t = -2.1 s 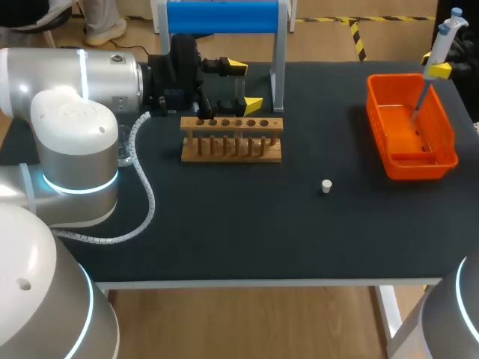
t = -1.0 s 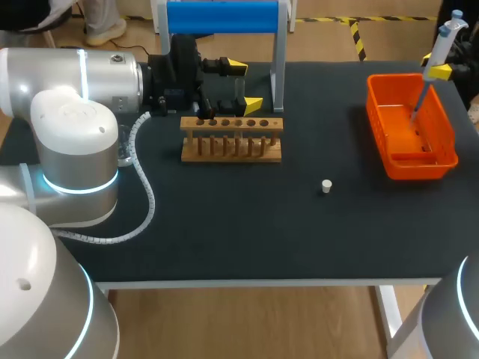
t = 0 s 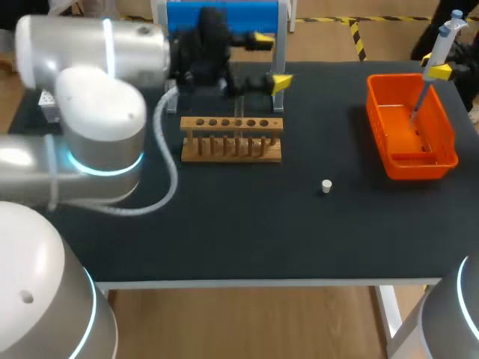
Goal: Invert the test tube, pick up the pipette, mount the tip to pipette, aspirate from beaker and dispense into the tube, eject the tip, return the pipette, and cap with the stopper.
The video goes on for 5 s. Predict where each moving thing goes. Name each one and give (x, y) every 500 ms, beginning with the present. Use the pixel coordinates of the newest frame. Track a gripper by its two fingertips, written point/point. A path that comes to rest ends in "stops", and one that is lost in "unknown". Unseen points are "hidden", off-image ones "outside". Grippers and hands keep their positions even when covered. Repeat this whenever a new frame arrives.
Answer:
robot's left gripper: (276, 44)/(291, 76) (347, 13)/(362, 42) (392, 13)/(403, 31) (400, 22)/(401, 23) (425, 16)/(425, 16) (445, 20)/(445, 20) (447, 20)/(447, 20) (450, 20)/(450, 20) (449, 23)/(449, 23) (449, 25)/(449, 25) (446, 28)/(446, 28)

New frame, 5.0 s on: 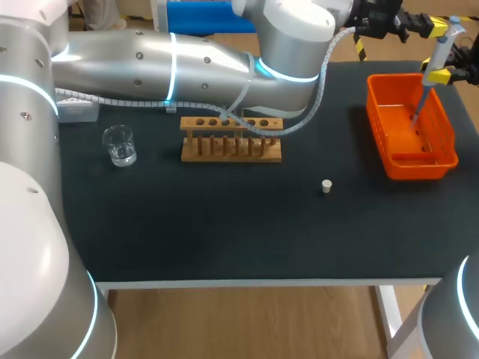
translucent pipette tip: (414, 121) (391, 132) stops
robot's left gripper: (446, 28)/(446, 28) (445, 31)/(445, 31) (446, 24)/(446, 24) (436, 10)/(443, 21) (405, 3)/(419, 30) (377, 18)/(391, 47) (344, 44)/(359, 73) (313, 60)/(329, 90) (289, 62)/(304, 92) (267, 68)/(282, 97) (258, 68)/(272, 96)

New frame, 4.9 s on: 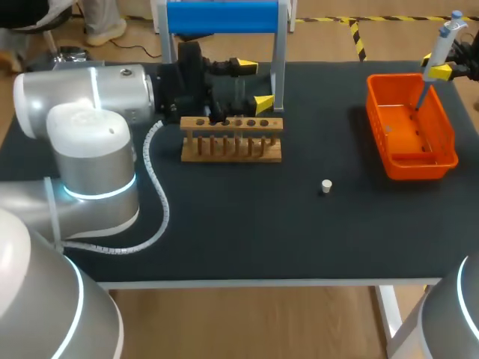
white and blue pipette: (439, 55) (439, 55) (429, 57) (418, 60) (383, 77) (346, 88) (315, 91) (288, 93) (268, 93) (259, 93) (256, 93)
robot's right gripper: (426, 71)/(421, 64) (426, 71)/(421, 64) (426, 72)/(420, 65) (408, 75)/(401, 68) (371, 95)/(365, 87) (333, 107)/(329, 99) (299, 108)/(296, 100) (274, 111)/(271, 103) (254, 110)/(251, 102) (245, 109)/(243, 101) (241, 108)/(239, 99)

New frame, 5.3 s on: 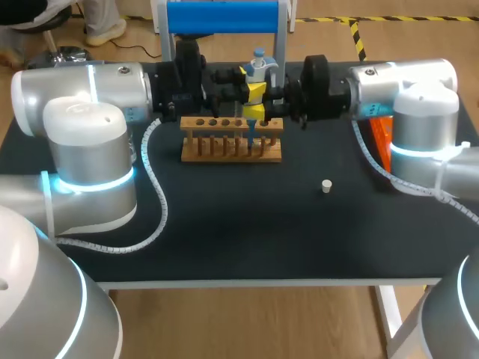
white and blue pipette: (255, 93) (256, 94) (256, 95) (256, 95) (256, 95) (256, 95) (255, 95) (238, 87) (200, 68) (162, 50) (158, 36)
robot's left gripper: (261, 76)/(265, 84) (262, 77)/(266, 85) (262, 77)/(266, 85) (262, 77)/(266, 85) (262, 77)/(266, 85) (262, 77)/(266, 85) (262, 77)/(266, 85) (240, 71)/(245, 78) (182, 56)/(188, 62) (157, 32)/(164, 36) (157, 21)/(165, 24)
robot's right gripper: (240, 109)/(238, 101) (260, 116)/(253, 91) (305, 88)/(298, 62) (301, 59)/(299, 35) (282, 44)/(284, 22) (274, 39)/(277, 17) stops

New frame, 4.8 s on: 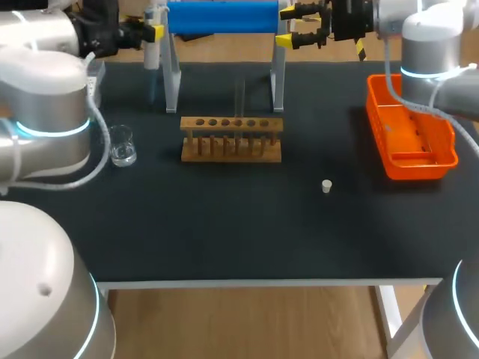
white and blue pipette: (153, 40) (165, 30) (173, 22) hidden hidden hidden hidden hidden hidden (183, 35) (183, 35)
robot's left gripper: (154, 24)/(161, 27) (163, 14)/(172, 17) (171, 5)/(180, 7) (175, 6)/(185, 7) (176, 7)/(186, 9) (176, 10)/(185, 11) (177, 12)/(186, 13) (177, 17)/(187, 18) (173, 18)/(206, 20) (180, 19)/(213, 25) (194, 30)/(220, 47)

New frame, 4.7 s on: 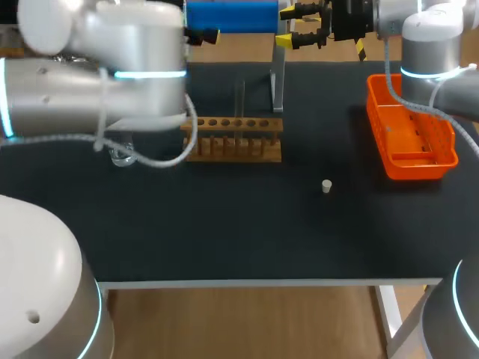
robot's left gripper: (186, 23)/(217, 32) (197, 38)/(218, 58) (210, 50)/(224, 72) (225, 57)/(233, 79) (228, 68)/(239, 90) (231, 73)/(243, 96) (234, 74)/(245, 97) (247, 73)/(255, 96) (248, 82)/(256, 105) (251, 88)/(257, 110) (249, 88)/(256, 111)

